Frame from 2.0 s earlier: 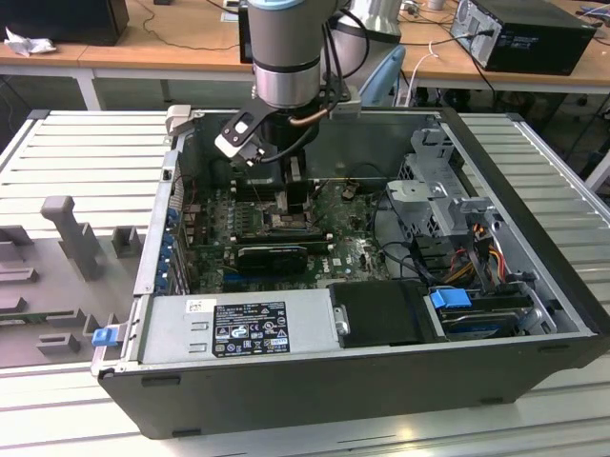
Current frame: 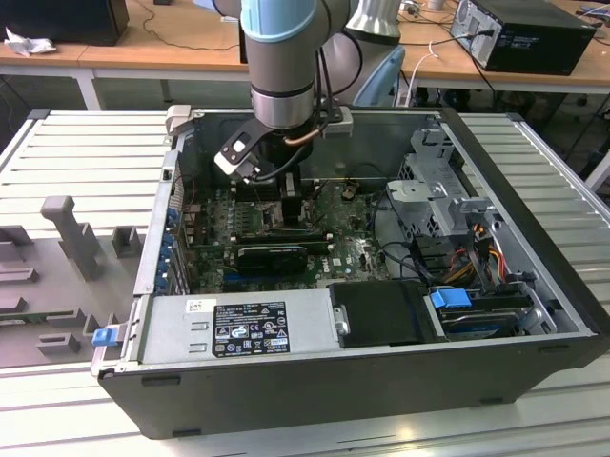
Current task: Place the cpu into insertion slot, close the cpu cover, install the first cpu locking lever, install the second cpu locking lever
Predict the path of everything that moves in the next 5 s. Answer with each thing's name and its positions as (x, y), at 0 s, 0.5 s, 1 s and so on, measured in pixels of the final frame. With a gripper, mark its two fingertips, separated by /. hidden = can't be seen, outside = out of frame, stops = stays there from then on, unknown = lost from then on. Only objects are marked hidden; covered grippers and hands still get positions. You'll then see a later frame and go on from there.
gripper: (291, 224)/(288, 205) (289, 226)/(287, 207) (288, 227)/(286, 208) (288, 228)/(286, 209) (288, 224)/(286, 203) (288, 218)/(287, 208) (287, 212)/(287, 212) (287, 210)/(287, 210) (288, 207)/(288, 207) (291, 206)/(291, 205) (292, 203)/(292, 202)

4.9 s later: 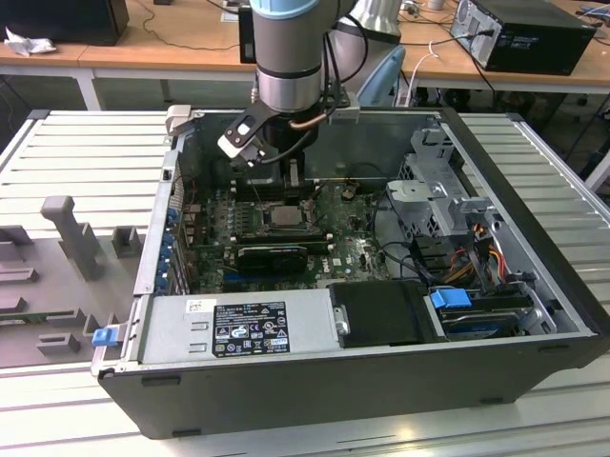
gripper: (292, 204)/(292, 203) (293, 198)/(293, 198) (293, 197)/(293, 197) (305, 197)/(305, 197) (308, 190)/(308, 190) (321, 188)/(321, 188) (337, 188)/(337, 187) (345, 190)/(345, 189) (344, 193)/(344, 193) stops

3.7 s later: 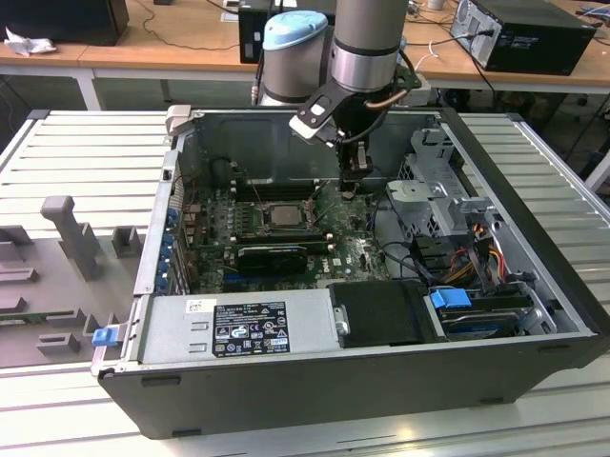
gripper: (345, 191)/(345, 191) (343, 193)/(343, 193) (341, 193)/(340, 193) (339, 194)/(339, 193) (338, 194)/(338, 193) (337, 194)/(337, 193) stops

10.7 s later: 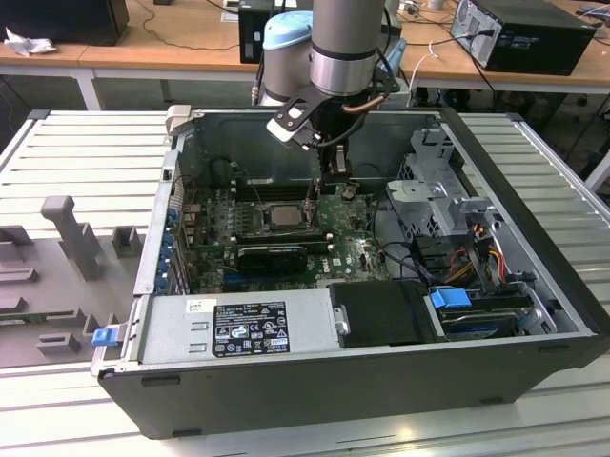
metal CPU cover: (312, 200) (311, 200) (311, 200) (311, 200) (310, 200) (309, 200) (301, 206) (287, 215) stops
gripper: (327, 194)/(327, 194) (326, 194)/(326, 194) (325, 194)/(325, 194) (325, 194)/(325, 194) (324, 194)/(324, 194) (323, 194)/(323, 194) (322, 194)/(322, 194) (321, 194)/(321, 194) (320, 194)/(320, 194) (319, 194)/(319, 194) (314, 196)/(314, 196)

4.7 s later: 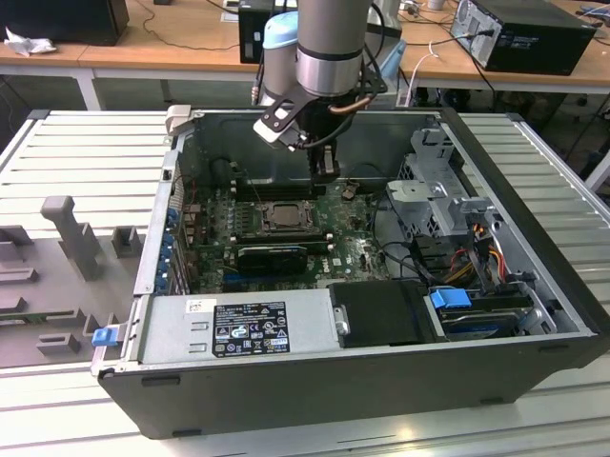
gripper: (317, 194)/(317, 194) (311, 199)/(311, 199) (301, 203)/(301, 203) (293, 203)/(293, 203) (290, 203)/(290, 203) (288, 203)/(288, 203) (285, 204)/(285, 203) stops

